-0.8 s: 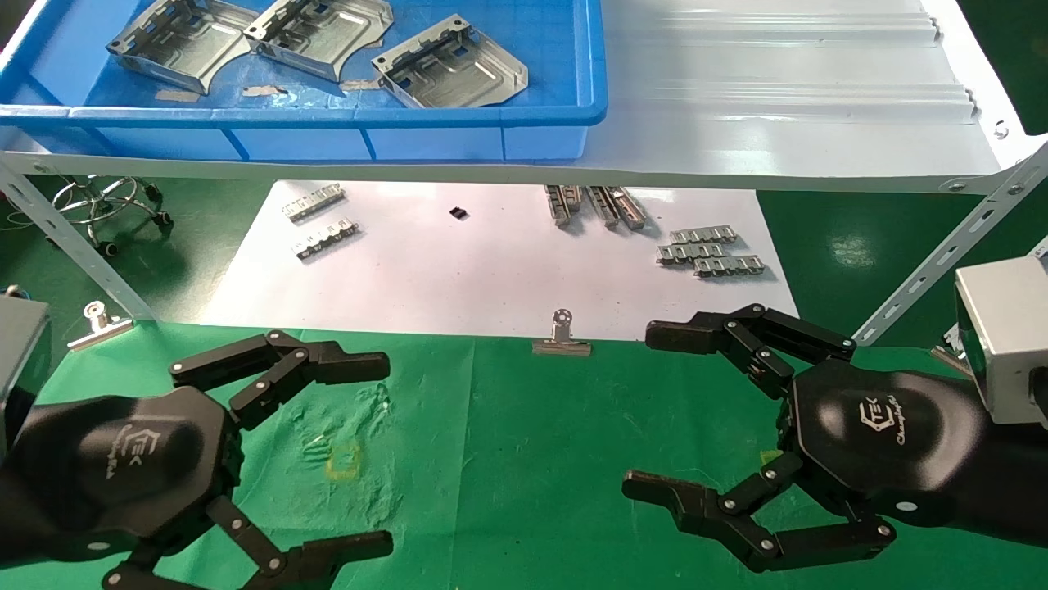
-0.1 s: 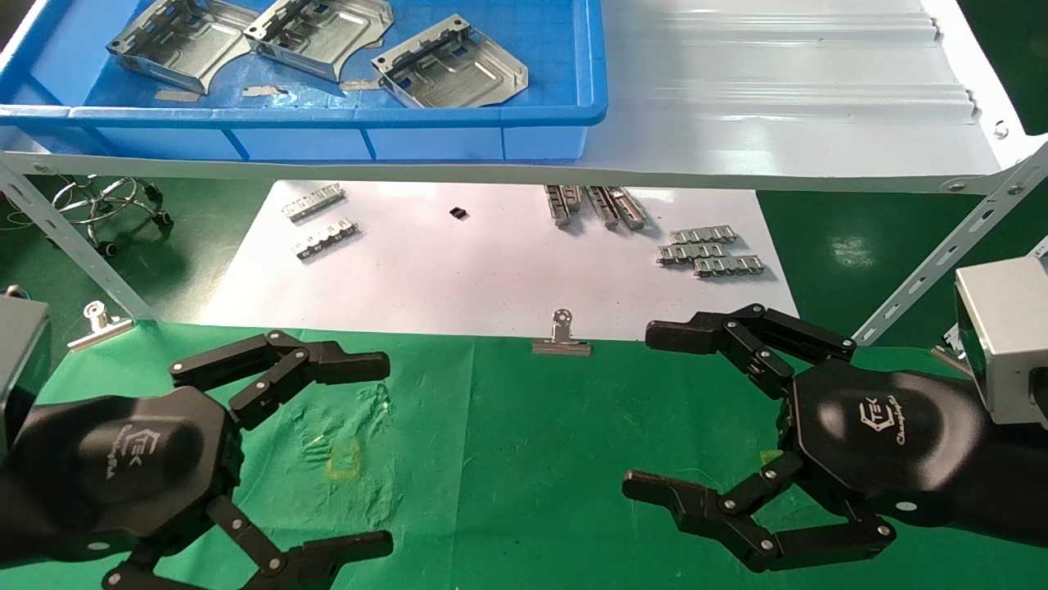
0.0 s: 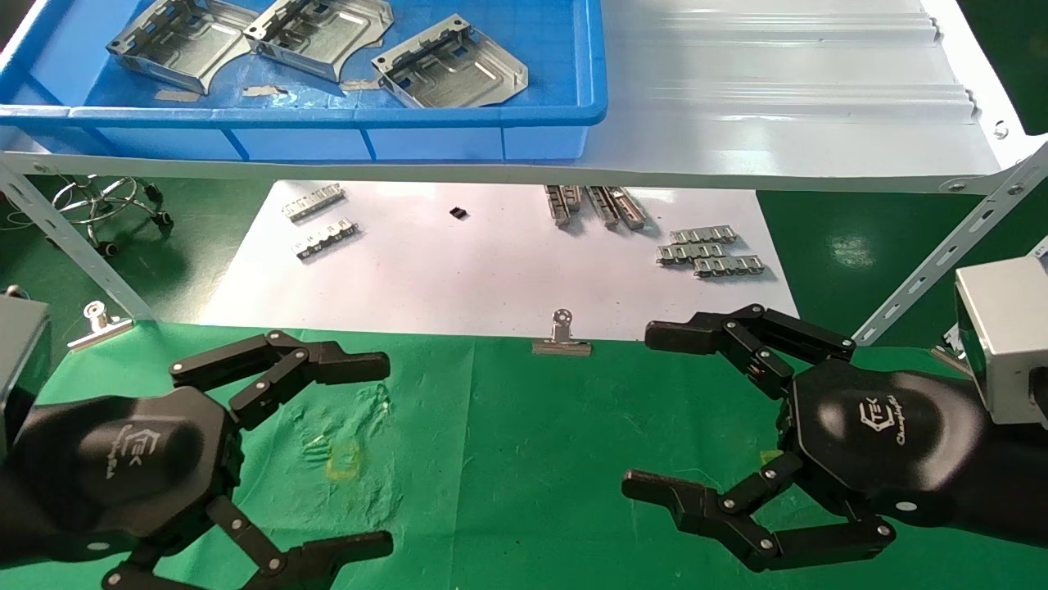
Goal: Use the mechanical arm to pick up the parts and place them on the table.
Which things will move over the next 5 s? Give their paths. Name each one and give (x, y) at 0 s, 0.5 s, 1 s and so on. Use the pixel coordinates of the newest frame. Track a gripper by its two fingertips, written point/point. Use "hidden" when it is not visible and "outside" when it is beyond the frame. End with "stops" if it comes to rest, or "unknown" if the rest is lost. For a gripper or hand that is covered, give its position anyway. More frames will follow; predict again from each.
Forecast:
stamped metal bracket: (452, 66) (452, 66) (452, 66) (452, 66) (452, 66) (451, 63) (444, 48) (434, 10) (361, 153) (316, 338) (319, 482)
robot's left gripper: (358, 526)/(360, 384) (408, 294)/(381, 199) (434, 100)/(388, 39) (437, 67)/(388, 11) (440, 70)/(395, 19) (434, 61)/(403, 27) (419, 38)/(407, 25) outside (358, 87)/(354, 72) (326, 324)/(327, 310) (326, 436)/(328, 424)
robot's right gripper: (582, 486)/(600, 343) (575, 472)/(591, 350) (564, 440)/(575, 372) (562, 414)/(566, 393) stops

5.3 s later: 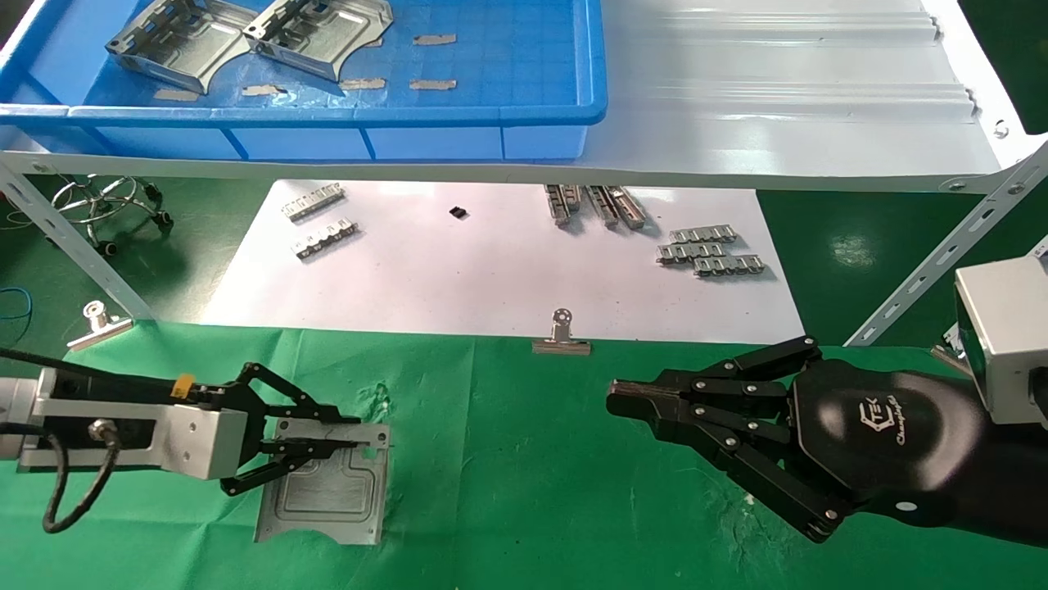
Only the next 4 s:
robot's left gripper: (332, 442)/(334, 432) (336, 439)/(338, 429) (332, 442)/(335, 422) (341, 470)/(344, 415) (356, 487)/(356, 394) (364, 502)/(363, 389) (362, 525)/(363, 395) (350, 558)/(358, 409) (350, 559)/(357, 409)
robot's right gripper: (563, 407)/(564, 400) (563, 407)/(564, 400) (563, 407)/(564, 400) (563, 407)/(564, 400) (562, 419)/(567, 388) (567, 451)/(580, 364) (578, 478)/(595, 347) (583, 486)/(600, 343) (583, 486)/(601, 343)

